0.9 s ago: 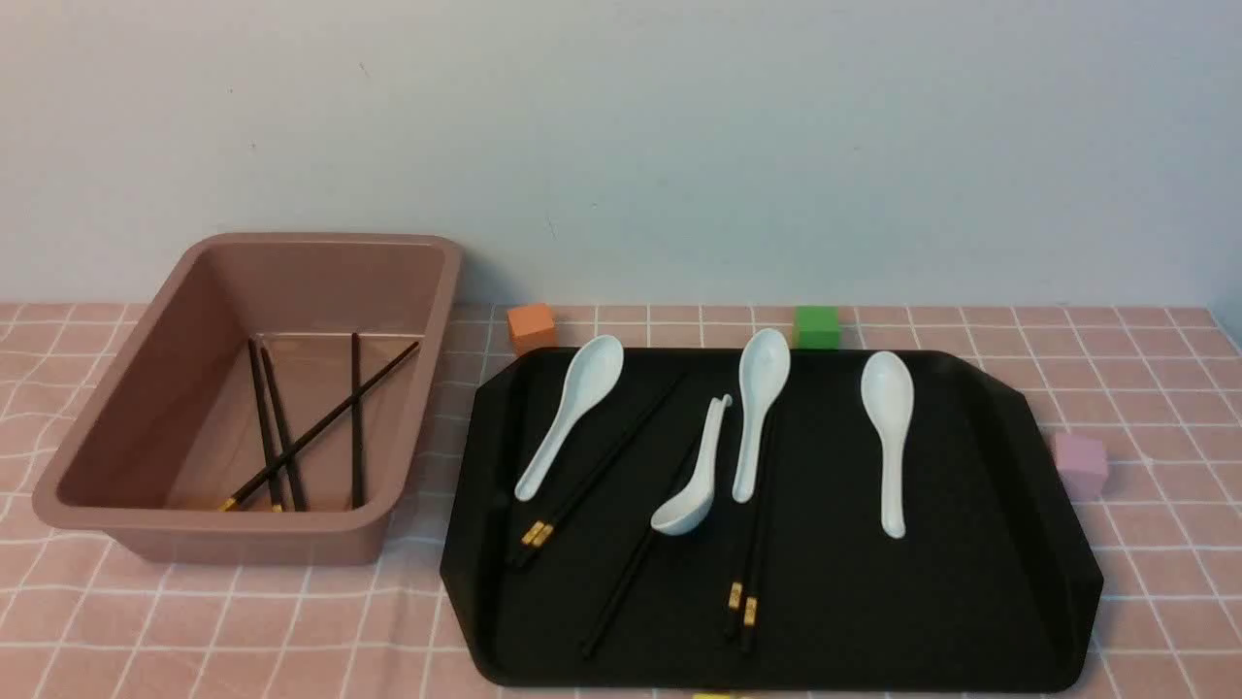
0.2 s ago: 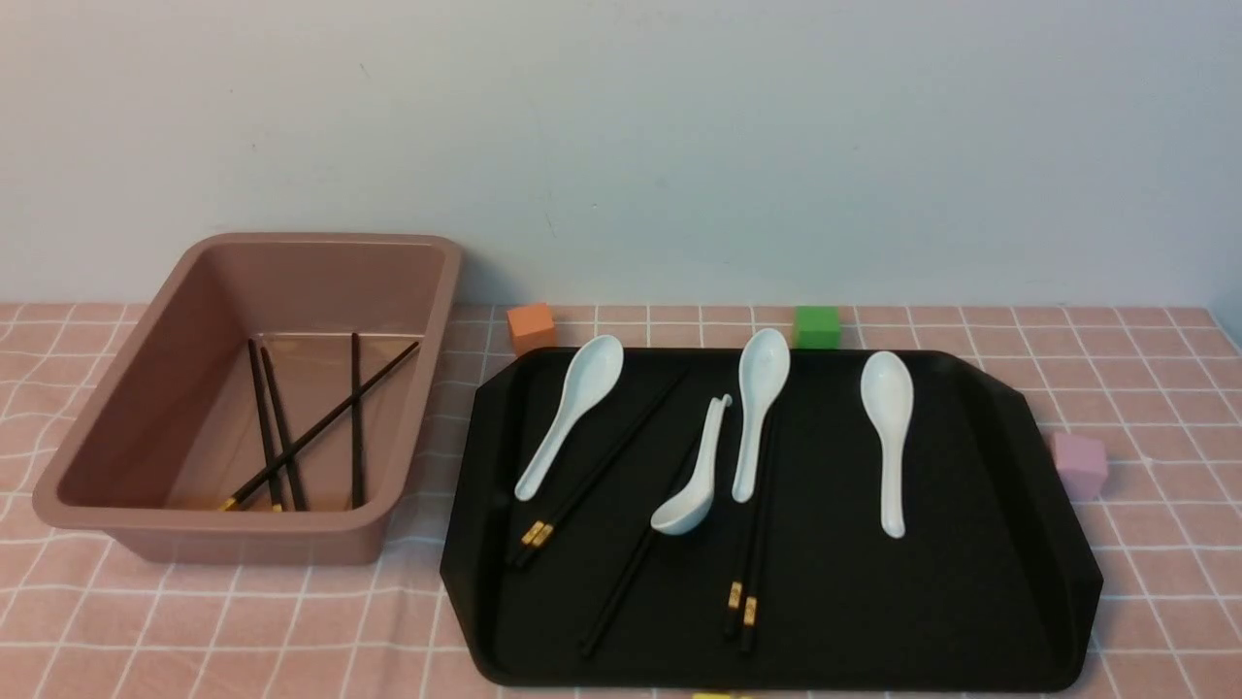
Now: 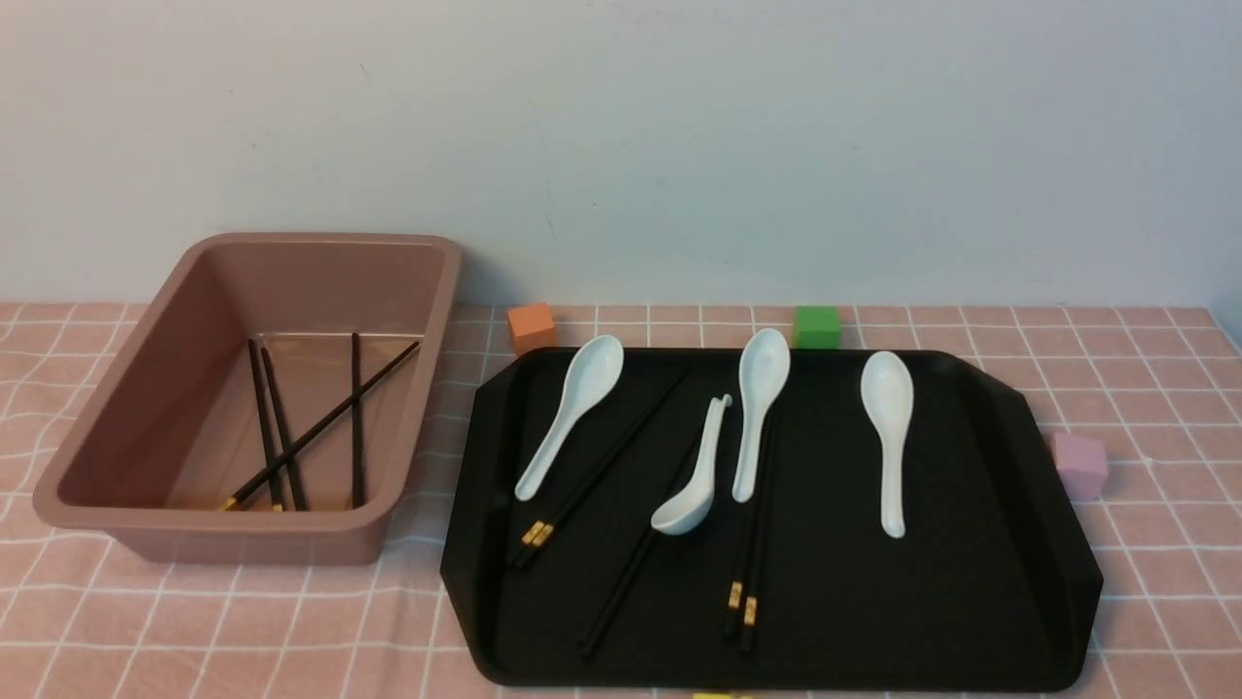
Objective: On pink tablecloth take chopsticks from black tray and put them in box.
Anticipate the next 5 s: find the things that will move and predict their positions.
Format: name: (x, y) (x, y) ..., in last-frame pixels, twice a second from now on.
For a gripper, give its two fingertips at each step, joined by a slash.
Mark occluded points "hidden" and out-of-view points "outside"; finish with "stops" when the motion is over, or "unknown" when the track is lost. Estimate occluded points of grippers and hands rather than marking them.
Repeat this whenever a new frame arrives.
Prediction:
black chopstick with gold band: (749, 513) (749, 513) (749, 513) (749, 513) (749, 513) (749, 513) (753, 509) (757, 505) (785, 428) (585, 323) (340, 341)
black chopstick with gold band: (761, 524) (761, 524) (761, 524) (761, 524) (761, 524) (761, 524) (763, 521) (767, 516) (796, 441) (596, 338) (357, 345)
white soup spoon: (757, 404) (757, 404) (757, 404) (757, 404) (757, 404) (757, 404) (753, 404) (747, 404) (718, 400) (701, 398) (701, 398)
robot's right gripper: outside outside outside (856, 568)/(863, 566) (724, 564)/(783, 553) (724, 527)/(782, 531) (729, 544)/(786, 546) (748, 556)/(775, 557) (825, 522)/(847, 521) (574, 341)/(599, 341) (289, 356)/(312, 356)

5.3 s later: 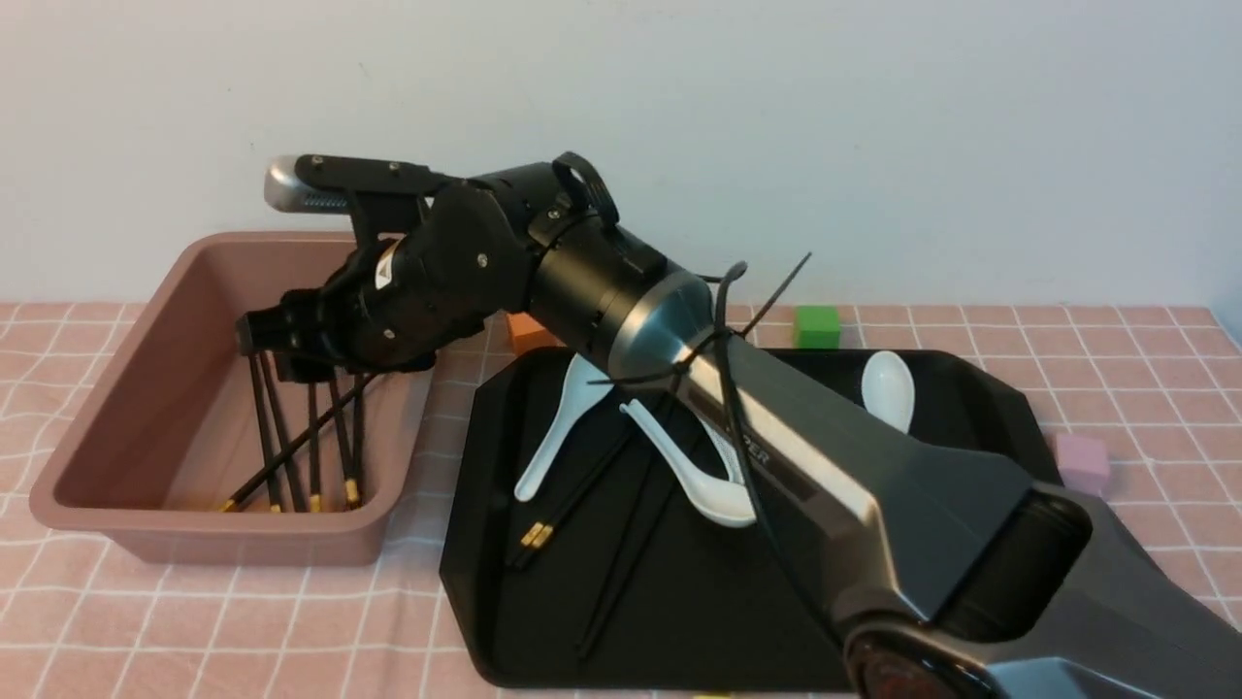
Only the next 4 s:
robot's right gripper: (275, 364)/(340, 360) (364, 115)/(390, 111) (750, 223)/(750, 223) (1025, 385)/(1026, 385) outside outside stops

